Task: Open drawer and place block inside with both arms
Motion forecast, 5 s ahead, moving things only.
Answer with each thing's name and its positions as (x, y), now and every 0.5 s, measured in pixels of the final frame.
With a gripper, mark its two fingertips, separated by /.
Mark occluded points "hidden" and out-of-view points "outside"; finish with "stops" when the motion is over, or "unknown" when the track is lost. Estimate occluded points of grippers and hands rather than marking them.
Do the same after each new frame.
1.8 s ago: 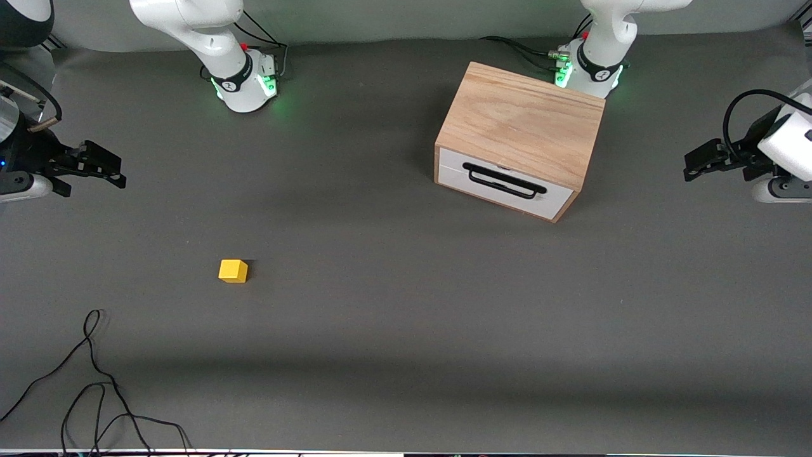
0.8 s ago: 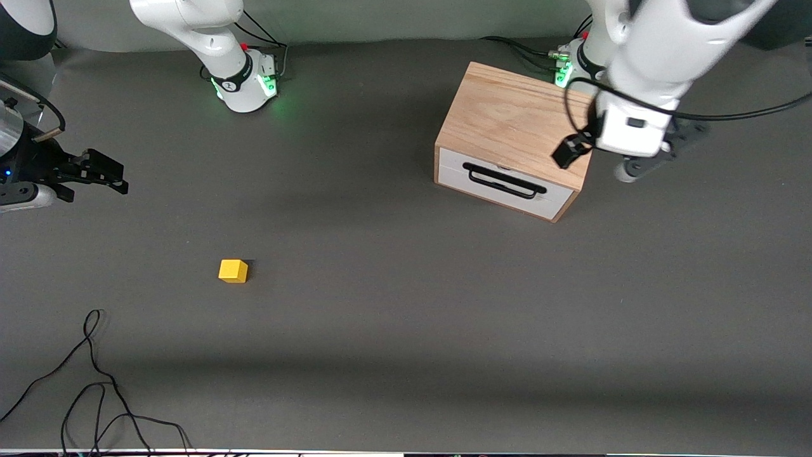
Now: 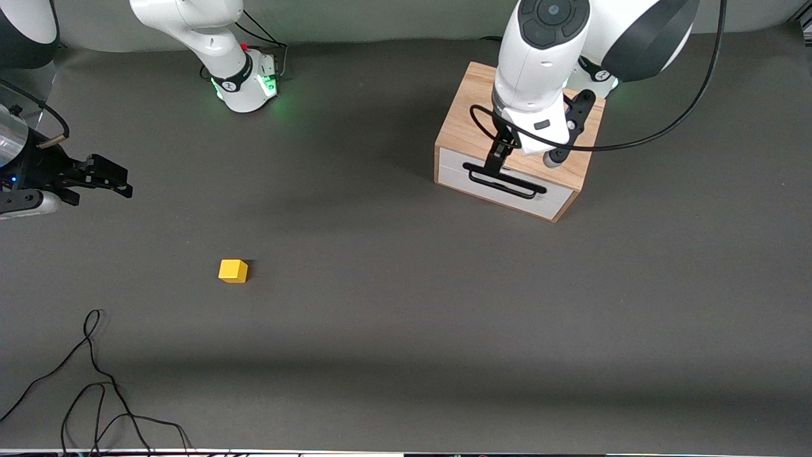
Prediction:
white-fronted wooden drawer: (516, 156) (516, 156) (516, 156) (516, 156) (516, 156) (516, 156) (516, 157) (514, 161) (511, 168) (508, 175) (505, 182)
robot's left gripper: (495, 167)/(515, 127) (499, 202)/(515, 164) (493, 224)/(508, 189) (493, 219)/(507, 185) (490, 213)/(504, 180) (488, 216)/(502, 184) (487, 221)/(501, 188) (484, 226)/(499, 193) (480, 236)/(495, 203) (477, 245)/(491, 212) (473, 253)/(488, 220)
robot's right gripper: (80, 200)/(129, 193) (79, 199)/(129, 196) (83, 200)/(132, 197) (92, 200)/(143, 195) (95, 202)/(145, 197) (89, 208)/(136, 202) stops

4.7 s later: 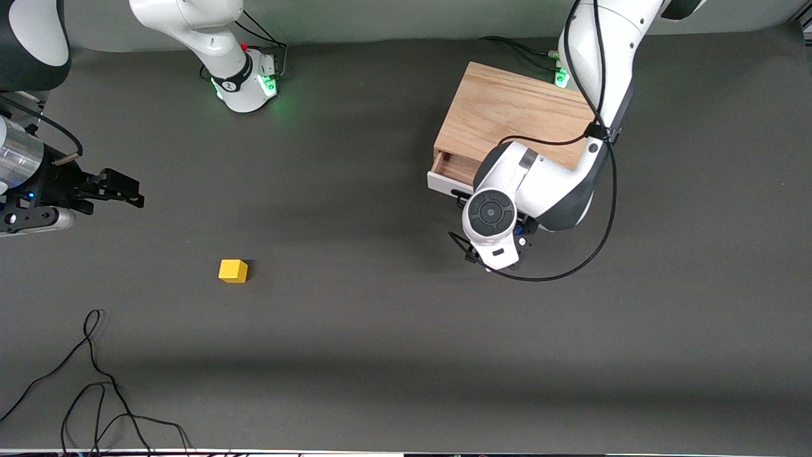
white-fronted wooden drawer: (506, 179) (503, 185) (498, 198) (492, 210) stops
robot's left gripper: (475, 249)/(490, 216) (471, 258)/(486, 225) (468, 270)/(483, 237) (458, 290)/(474, 257) (463, 291)/(479, 258) (505, 289)/(523, 252) (602, 249)/(634, 214) (675, 205)/(721, 183) (693, 176)/(748, 169) (698, 163)/(755, 161) (699, 171)/(757, 169)
robot's right gripper: (94, 209)/(141, 203) (94, 209)/(141, 203) (94, 209)/(141, 203) (94, 209)/(141, 203) (94, 209)/(141, 203) (96, 210)/(143, 204) (101, 214)/(147, 208) (147, 248)/(187, 243) (198, 260)/(233, 257) (210, 269)/(242, 269) (218, 271)/(243, 271)

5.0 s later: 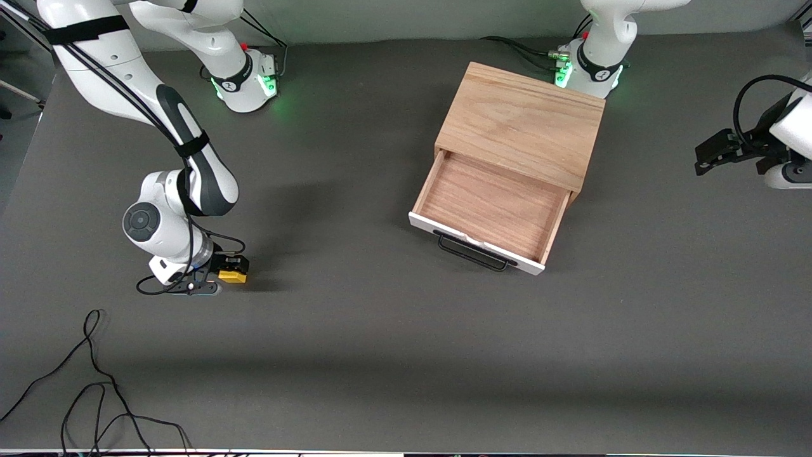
yellow block: (233, 270) (254, 257) (275, 243) (356, 211) (444, 188) (467, 193) (469, 203) (469, 209) stops
robot's left gripper: (699, 170)/(757, 169) (692, 182)/(749, 182) (697, 183)/(754, 184) (697, 183)/(755, 184) (693, 183)/(750, 185) stops
robot's right gripper: (218, 271)/(243, 271) (230, 273)/(249, 274) (246, 254)/(269, 256) (340, 204)/(365, 210) (432, 182)/(456, 189) (457, 198)/(479, 204) (457, 202)/(477, 209) (456, 204)/(476, 212) (456, 197)/(490, 209) (435, 194)/(474, 209) (326, 220)/(370, 231)

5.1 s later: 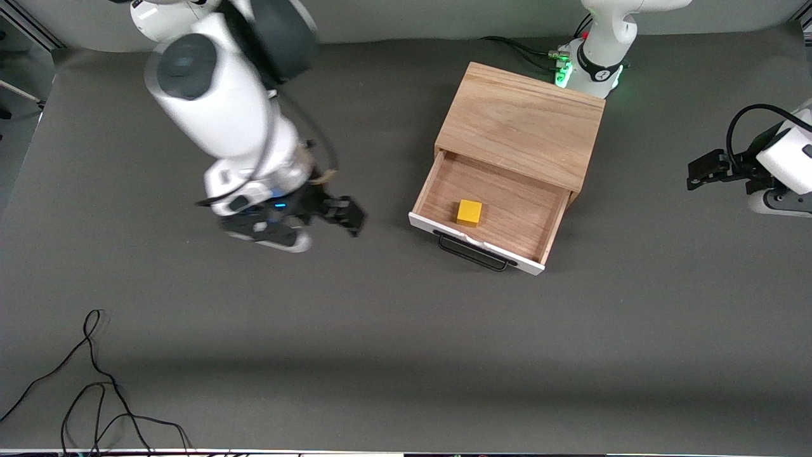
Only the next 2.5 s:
robot's right gripper: (311, 222)/(355, 232) (185, 213)/(226, 223) (94, 197)/(136, 202) (97, 196)/(143, 198) stops

